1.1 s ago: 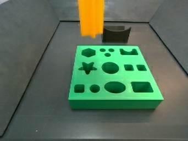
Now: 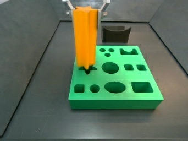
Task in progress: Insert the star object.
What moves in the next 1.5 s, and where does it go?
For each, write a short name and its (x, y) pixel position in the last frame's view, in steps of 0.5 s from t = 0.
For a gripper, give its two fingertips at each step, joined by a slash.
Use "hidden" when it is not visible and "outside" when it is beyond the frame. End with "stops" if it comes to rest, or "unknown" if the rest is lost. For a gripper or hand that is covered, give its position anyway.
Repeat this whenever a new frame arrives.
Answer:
orange star-shaped peg: (85, 38) (84, 42) (88, 46) (88, 52)
robot gripper: (74, 27)/(98, 28) (72, 32)/(97, 33) (77, 39)/(101, 42) (78, 46)/(100, 49)

